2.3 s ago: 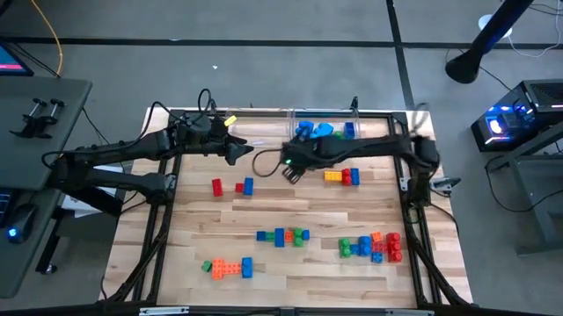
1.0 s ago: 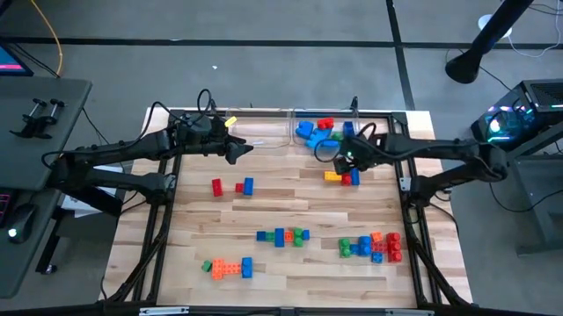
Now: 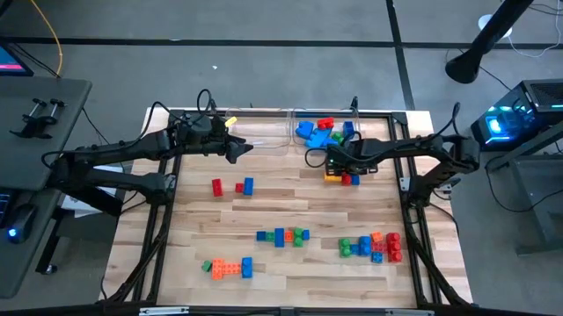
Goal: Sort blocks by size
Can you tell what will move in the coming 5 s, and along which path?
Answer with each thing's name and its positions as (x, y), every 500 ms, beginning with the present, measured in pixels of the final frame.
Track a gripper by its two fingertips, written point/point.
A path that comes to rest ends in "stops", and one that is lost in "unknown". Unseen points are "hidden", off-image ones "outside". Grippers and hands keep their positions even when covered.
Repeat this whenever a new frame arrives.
red two-stud block: (347, 176) (347, 176) hidden hidden hidden (335, 129) stops
robot's left gripper: (246, 141)/(253, 146) (246, 141)/(253, 147) (246, 141)/(253, 147) (246, 142)/(253, 148) (246, 143)/(253, 148) (248, 144)/(254, 148) (248, 145)/(254, 149) (248, 144)/(254, 149) (248, 144)/(254, 149) (251, 139)/(256, 144) (267, 154)/(270, 160)
robot's right gripper: (339, 171)/(352, 171) (342, 173)/(350, 172) (339, 168)/(344, 168) (328, 115)/(335, 115) (317, 151)/(328, 145) (337, 237)/(351, 232) (337, 246)/(350, 242) (336, 248)/(347, 244) (335, 246)/(342, 244) (328, 157)/(335, 155) (325, 119)/(338, 117)

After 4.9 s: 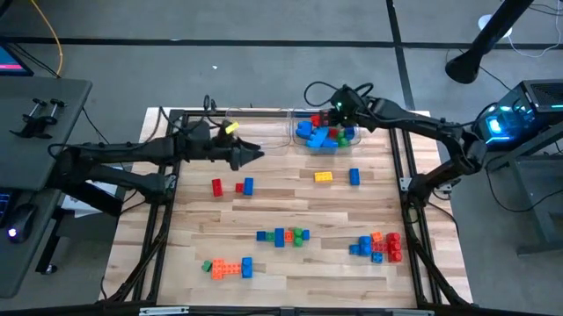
green two-stud block: (298, 237) (298, 237) (298, 237) (299, 237) (300, 237) (302, 236) (305, 235) (306, 233) (306, 233) (306, 234) (304, 224)
robot's left gripper: (262, 149)/(265, 154) (269, 158)/(270, 165) (251, 145)/(253, 154) (250, 178)/(250, 186) (247, 195)/(247, 204) (245, 202)/(244, 212) stops
robot's right gripper: (329, 118)/(339, 117) (309, 164)/(322, 159) (282, 232)/(298, 229) (287, 237)/(302, 232) (287, 233)/(304, 230) (288, 233)/(304, 232) (301, 231)/(313, 229) (301, 224)/(312, 223) (301, 227)/(312, 225) (299, 229)/(310, 227) (300, 223)/(307, 222)

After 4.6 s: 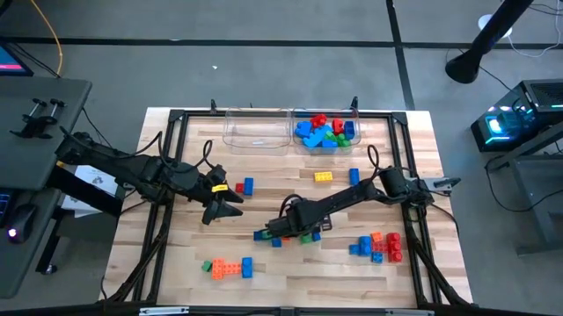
green two-stud block: (306, 234) (304, 221) hidden (307, 135) (300, 140) (300, 140) (300, 140) (300, 140) hidden hidden hidden
robot's left gripper: (243, 202)/(242, 213) (243, 203)/(242, 213) (241, 208)/(240, 218) (237, 215)/(236, 226) (230, 223)/(229, 235) (239, 250)/(226, 259) (254, 267)/(241, 272) (255, 265)/(245, 270) (255, 247)/(252, 251) (273, 160)/(273, 164) (304, 137)/(305, 141)
robot's right gripper: (299, 230)/(309, 229) (301, 212)/(308, 211) (314, 131)/(322, 130) (301, 124)/(319, 119) (290, 192)/(308, 181) (297, 243)/(316, 236) (296, 244)/(316, 237) (293, 243)/(312, 237) (290, 236)/(309, 231) (290, 188)/(310, 186) (304, 131)/(326, 122)

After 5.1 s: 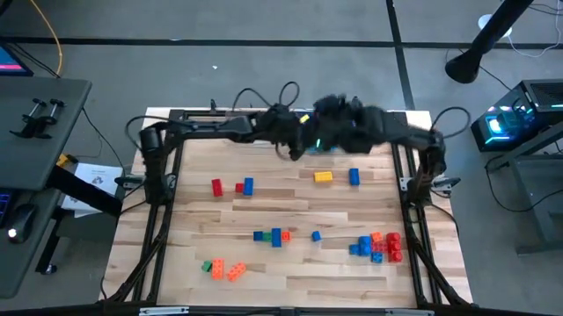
long red block: (394, 248) (394, 248) (394, 248) (394, 248) (394, 248) (395, 247) (379, 233) (333, 139) (322, 129) (305, 132) (301, 133)
robot's left gripper: (306, 137)/(308, 140) (307, 128)/(313, 137) (285, 114)/(288, 125) (249, 129)/(250, 139) (250, 125)/(252, 133) (250, 125)/(252, 133) (249, 123)/(252, 132) (248, 117)/(250, 125) (249, 121)/(251, 128) stops
robot's right gripper: (309, 121)/(330, 110) (326, 101)/(344, 88) (341, 128)/(359, 119) (375, 219)/(394, 213) (389, 237)/(410, 235) (389, 240)/(402, 238) (383, 230)/(391, 229) (335, 128)/(341, 128) (322, 110)/(330, 113) (331, 147)/(343, 146) (359, 219)/(377, 216)

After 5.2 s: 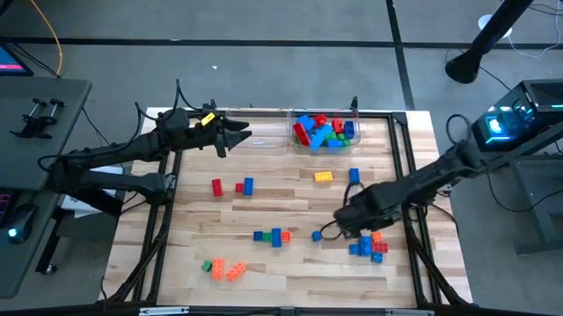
blue two-stud block: (365, 246) (365, 246) (365, 246) (356, 226) (342, 163) (338, 117) (335, 121) (334, 123) (334, 123) (334, 123) hidden
robot's left gripper: (249, 125)/(252, 132) (250, 126)/(252, 133) (250, 126)/(252, 133) (250, 127)/(253, 134) (250, 127)/(253, 134) (250, 128)/(253, 135) (211, 164)/(221, 170) (201, 171)/(214, 172) (212, 185)/(225, 185) (214, 188)/(225, 189) (234, 170)/(238, 172)
robot's right gripper: (359, 235)/(377, 228) (357, 239)/(374, 234) (354, 241)/(370, 239) (353, 237)/(360, 236) (332, 138)/(339, 138) (333, 112)/(346, 113) (321, 132)/(334, 130) (321, 135)/(334, 132) (321, 134)/(335, 131) (323, 134)/(337, 131) (313, 146)/(325, 143)

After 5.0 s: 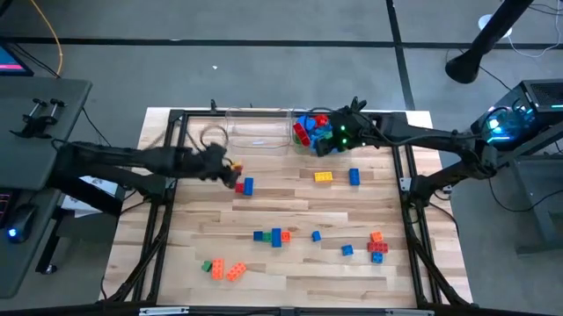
red rectangular block: hidden (240, 123) (243, 129) (245, 134) (245, 134) (245, 134) (245, 134) hidden (244, 132) stops
blue rectangular block: (248, 186) (248, 186) (248, 186) (248, 186) (248, 186) (248, 186) hidden hidden (255, 140) stops
robot's left gripper: (234, 170)/(238, 172) (237, 125)/(243, 130) (233, 137)/(245, 145) (239, 180)/(252, 183) (246, 180)/(258, 183) (247, 182)/(255, 186) (256, 146)/(260, 149) (245, 118)/(253, 123) (241, 147)/(251, 158) (231, 175)/(243, 185) (232, 182)/(244, 191)

